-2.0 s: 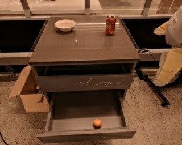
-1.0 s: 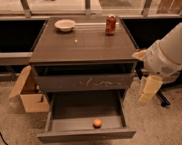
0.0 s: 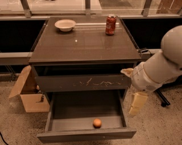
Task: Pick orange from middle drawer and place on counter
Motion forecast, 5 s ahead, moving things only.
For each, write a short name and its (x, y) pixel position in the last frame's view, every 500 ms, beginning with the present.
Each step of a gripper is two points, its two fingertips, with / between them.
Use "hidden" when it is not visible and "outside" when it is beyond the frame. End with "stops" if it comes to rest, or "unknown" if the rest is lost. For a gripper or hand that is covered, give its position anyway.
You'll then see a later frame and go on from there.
robot gripper: (121, 71)/(130, 116) (116, 78)/(125, 120) (111, 85)/(121, 124) (107, 90)/(117, 127) (105, 91)/(116, 127) (105, 94)/(115, 127) (104, 96)/(114, 126) (104, 96)/(111, 126) (103, 96)/(109, 125) (102, 95)/(107, 124) (101, 96)/(105, 124)

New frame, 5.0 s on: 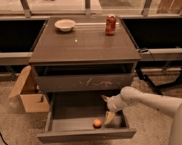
orange: (97, 123) (97, 123) (97, 123) (97, 122) (97, 121) (96, 119) (96, 114) (96, 114) (98, 113) (100, 111) (100, 110)
robot gripper: (101, 96)/(105, 124) (99, 97)/(103, 124) (97, 98)/(101, 125) (95, 99)/(99, 126) (94, 101)/(97, 126) (93, 105)/(95, 124) (94, 109)/(95, 119) (95, 108)/(95, 119) (97, 107)/(98, 118) (98, 105)/(99, 116) (99, 104)/(100, 116)

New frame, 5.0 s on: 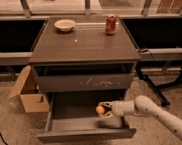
orange: (100, 110) (99, 106) (98, 101) (98, 97) (100, 86) (101, 81) (102, 67) (105, 64) (110, 56) (113, 51) (114, 47)
robot gripper: (99, 104)/(100, 116) (97, 100)/(98, 112) (96, 95)/(98, 108) (96, 92)/(98, 104) (98, 80)/(100, 93) (98, 75)/(101, 88) (101, 60)/(101, 74) (103, 58)/(103, 71) (110, 48)/(108, 63) (113, 44)/(110, 58) (115, 40)/(112, 54)

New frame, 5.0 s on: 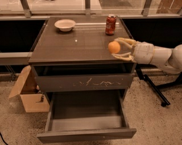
orange: (114, 47) (113, 40) (113, 39) (112, 39) (111, 39) (113, 40) (116, 41) (117, 40) (117, 39) (116, 38) (116, 37)
robot gripper: (115, 40)/(112, 54) (113, 33)/(110, 47) (112, 31)/(109, 44) (112, 32)/(109, 44) (111, 32)/(109, 44) (113, 33)/(110, 44) (117, 36)/(113, 44) (117, 35)/(114, 43) (117, 33)/(114, 42) (117, 33)/(113, 41) (117, 32)/(113, 40)

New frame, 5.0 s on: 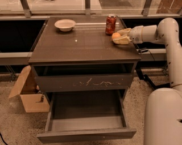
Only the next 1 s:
robot gripper: (117, 32)/(113, 40) (119, 30)/(113, 41) (126, 24)/(115, 46)

